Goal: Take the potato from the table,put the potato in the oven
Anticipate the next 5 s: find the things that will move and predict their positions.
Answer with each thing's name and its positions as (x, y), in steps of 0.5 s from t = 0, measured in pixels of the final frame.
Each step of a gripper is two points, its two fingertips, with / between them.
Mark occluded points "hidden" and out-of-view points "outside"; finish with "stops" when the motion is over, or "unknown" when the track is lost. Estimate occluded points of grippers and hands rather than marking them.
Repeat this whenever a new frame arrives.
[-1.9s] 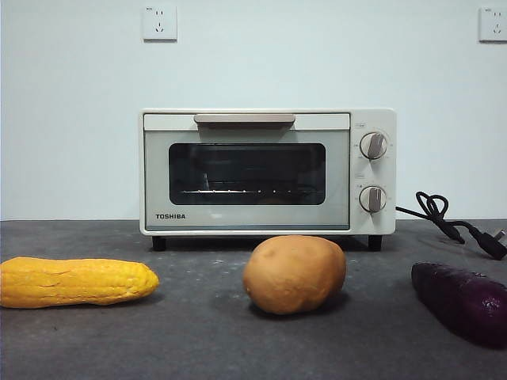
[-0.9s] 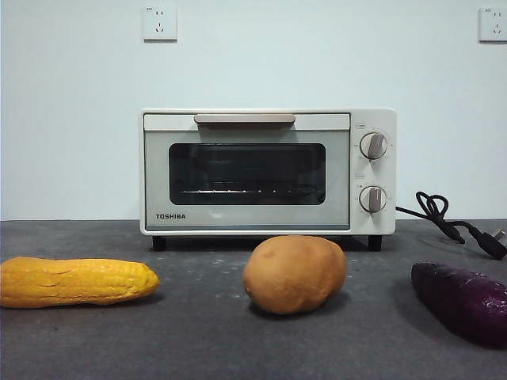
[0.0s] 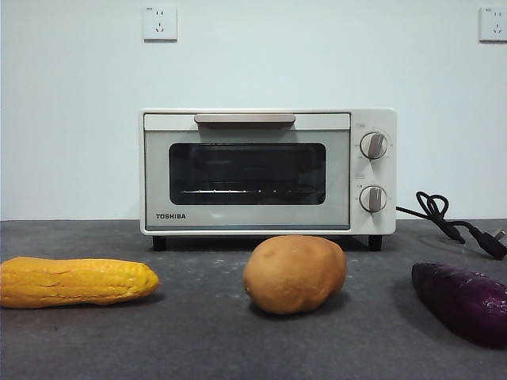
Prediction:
oven door with glass window: (247, 171) (247, 171) (247, 171) (247, 171) (247, 171) (247, 171) (246, 179) (244, 209) (245, 235) stops
left gripper: outside outside (199, 58)/(197, 62) (217, 95)/(215, 99) (226, 107)/(223, 111) (229, 110)/(227, 114) (231, 137)/(232, 140) (220, 177)/(225, 177) (212, 143)/(216, 141) outside outside
right gripper: outside outside outside outside outside outside outside outside (412, 0)/(490, 34) (311, 109)/(406, 156) (265, 204)/(367, 238)

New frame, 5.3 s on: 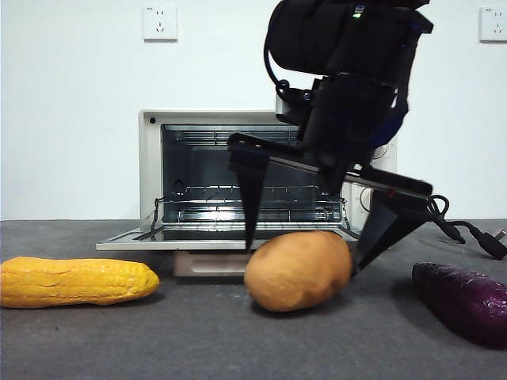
brown potato: (298, 271) (292, 276) (276, 228) (267, 148) (297, 153) (298, 172) (300, 174) stops
right gripper: (248, 252)/(353, 275) (244, 268)/(344, 281) (232, 216)/(324, 234) (233, 132)/(306, 161) (272, 136)/(328, 164) (274, 156)/(328, 182) (272, 152)/(333, 185) (277, 144)/(337, 177) (290, 125)/(349, 157) (309, 111)/(374, 138) (335, 58)/(412, 90)

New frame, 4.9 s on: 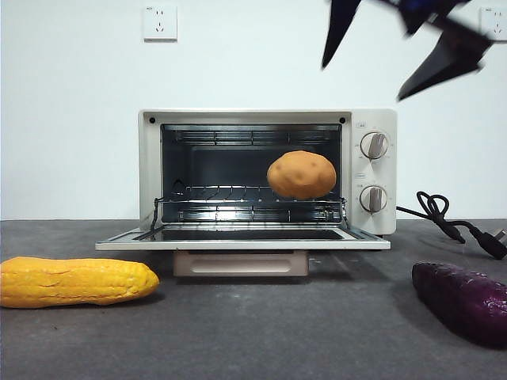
oven door with glass window: (245, 238) (245, 238) (245, 238) (245, 233) (246, 194) (247, 171) stops
left gripper: outside (109, 115)/(107, 120) (117, 233)/(115, 237) (133, 257)/(131, 261) (148, 209)/(146, 214) (159, 148)/(158, 152) (143, 61)/(141, 66) outside outside outside outside
right gripper: (322, 69)/(398, 100) (387, 12)/(472, 50) outside outside outside outside outside outside outside outside outside

